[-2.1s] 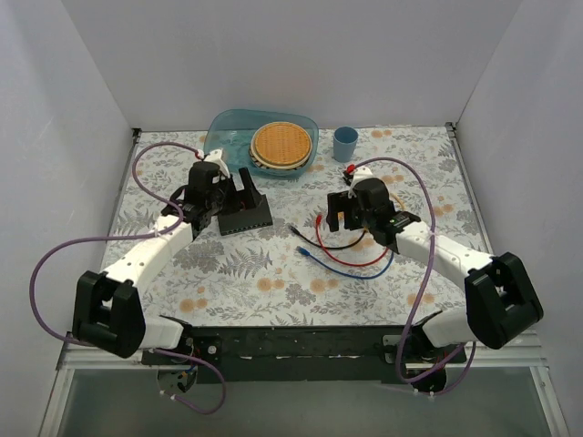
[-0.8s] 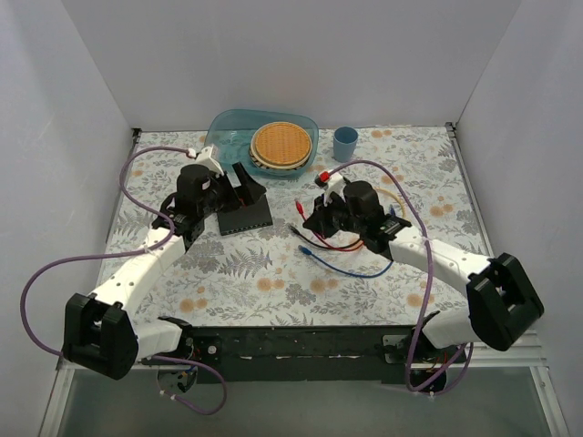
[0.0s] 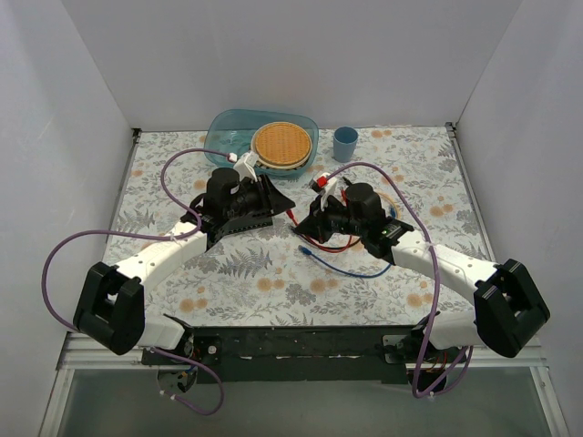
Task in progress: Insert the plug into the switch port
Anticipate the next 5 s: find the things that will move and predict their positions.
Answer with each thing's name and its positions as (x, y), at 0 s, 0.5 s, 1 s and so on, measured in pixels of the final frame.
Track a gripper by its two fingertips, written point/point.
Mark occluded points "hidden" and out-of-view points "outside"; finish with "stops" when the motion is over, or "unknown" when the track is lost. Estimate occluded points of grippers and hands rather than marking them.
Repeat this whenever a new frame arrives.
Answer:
red network cable: (330, 225) (330, 226) (328, 225) (327, 224) (328, 220) (312, 219) (312, 225) (312, 227) (305, 222) (305, 224) (308, 227)
robot's left gripper: (288, 204)/(294, 203) (291, 204)/(293, 203) (293, 201)/(295, 200) (292, 199)/(294, 198) (261, 194)/(286, 188) (278, 195)/(292, 202) (292, 206)/(297, 214) (299, 209)/(300, 211) (297, 194)/(299, 195) (298, 194)/(300, 194) (271, 180)/(293, 187)
robot's right gripper: (296, 227)/(296, 227) (295, 229)/(295, 229) (285, 228)/(300, 214) (293, 212)/(294, 211) (303, 205)/(303, 205) (294, 222)/(294, 221) (293, 228)/(293, 228) (293, 228)/(296, 215) (298, 211)/(310, 192) (299, 204)/(299, 204) (305, 201)/(305, 201)

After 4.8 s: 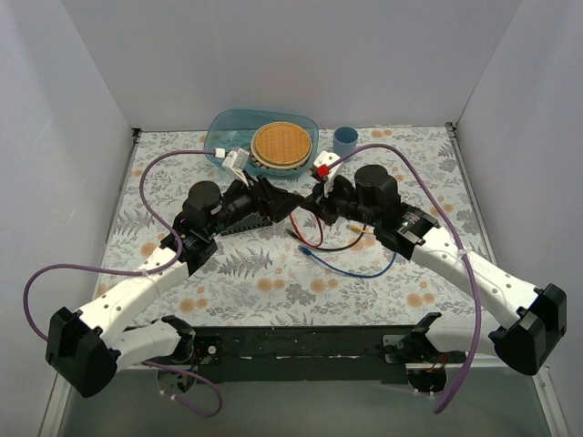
red network cable: (307, 226) (309, 228) (303, 243) (305, 240) (309, 233) (308, 234) (292, 230) (284, 219) (300, 224) (306, 226) (306, 226)
robot's left gripper: (286, 190)/(303, 195) (273, 180)/(294, 194) (286, 191)/(299, 204) (296, 186)/(307, 187) (300, 185)/(307, 185) (304, 182)/(308, 182) (298, 186)/(300, 186) (286, 202)/(288, 203) (297, 213)/(298, 216) stops
robot's right gripper: (302, 201)/(302, 201) (304, 206)/(304, 206) (301, 216)/(301, 216) (304, 198)/(304, 198) (311, 192)/(311, 192) (307, 195)/(307, 195) (301, 202)/(318, 183) (304, 215)/(309, 192) (301, 221)/(299, 208) (300, 223)/(298, 214) (300, 225)/(297, 214)

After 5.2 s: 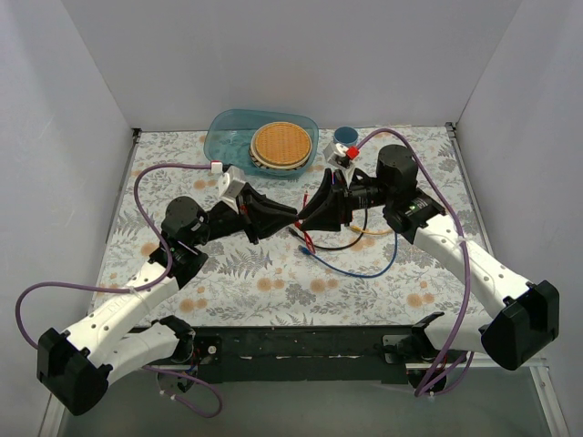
black network switch: (245, 215) (245, 215) (245, 215) (245, 215) (245, 215) (245, 215) (246, 218) (249, 238) (252, 248) stops
red network cable: (306, 226) (306, 226) (313, 227) (319, 226) (322, 225) (322, 228) (322, 232) (321, 235) (319, 241) (319, 247) (318, 249)
robot's left gripper: (297, 211)/(298, 214) (296, 209)/(297, 212) (252, 178)/(278, 186) (236, 187)/(266, 183) (235, 187)/(265, 182) (233, 193)/(258, 187) (236, 199)/(260, 194) (239, 224)/(262, 215) (242, 232)/(264, 222) (234, 235)/(258, 225) (233, 240)/(257, 228)
robot's right gripper: (299, 226)/(297, 217) (297, 224)/(297, 224) (296, 222)/(296, 222) (290, 224)/(290, 224) (285, 230)/(285, 230) (279, 238)/(279, 238) (280, 243)/(280, 243) (283, 252)/(283, 252) (285, 264)/(285, 264) (281, 275)/(281, 275) (277, 271)/(277, 271)

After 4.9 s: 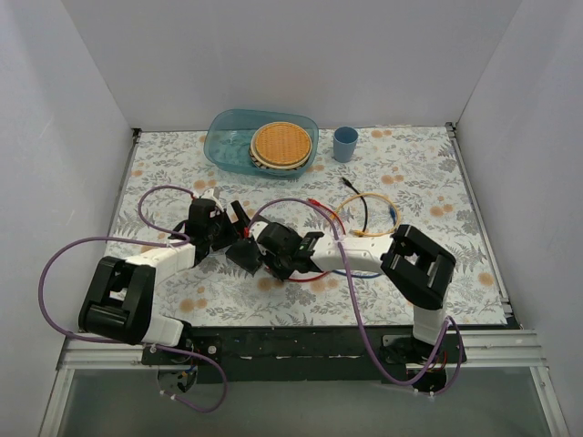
robot's left gripper: (233, 238)/(257, 227) (234, 239)/(258, 228) (236, 238)/(259, 227) (238, 237)/(261, 227) (239, 237)/(262, 226) (241, 237)/(260, 228) (244, 237)/(261, 231) stops

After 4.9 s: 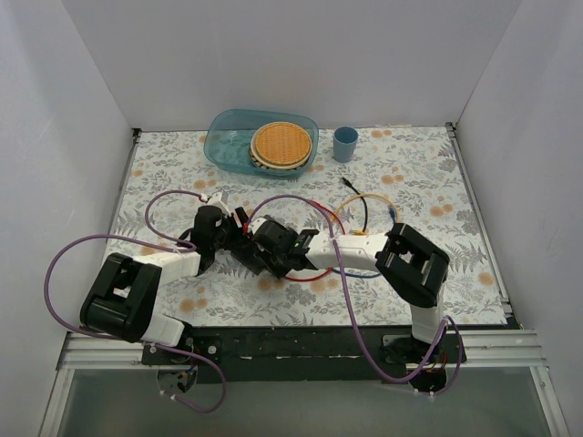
robot's left gripper: (247, 238)/(263, 233) (249, 238)/(264, 233) (244, 241)/(265, 232) (241, 245)/(267, 234) (240, 254)/(266, 242) stops
robot's right gripper: (275, 268)/(275, 268) (277, 267)/(277, 267) (276, 264)/(276, 264) (274, 271)/(276, 269) (269, 259)/(285, 242) (301, 240)/(319, 227) (305, 251)/(314, 243) (309, 252)/(314, 248) (308, 252)/(314, 247) (309, 254)/(313, 250) (307, 250)/(307, 250)

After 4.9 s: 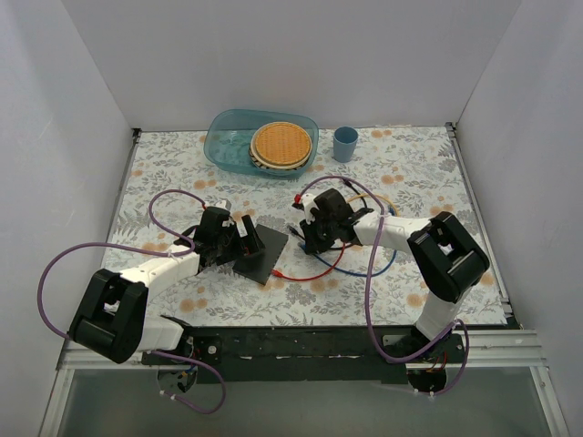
blue network cable: (362, 255) (363, 256) (362, 256) (356, 258) (348, 260) (343, 260) (341, 259) stops
robot's right gripper: (307, 250)/(308, 250) (311, 251)/(311, 251) (311, 253)/(311, 253) (305, 261)/(305, 261) (294, 265)/(294, 265) (288, 266)/(288, 266) (286, 268)/(286, 268) (284, 267)/(284, 267) stops

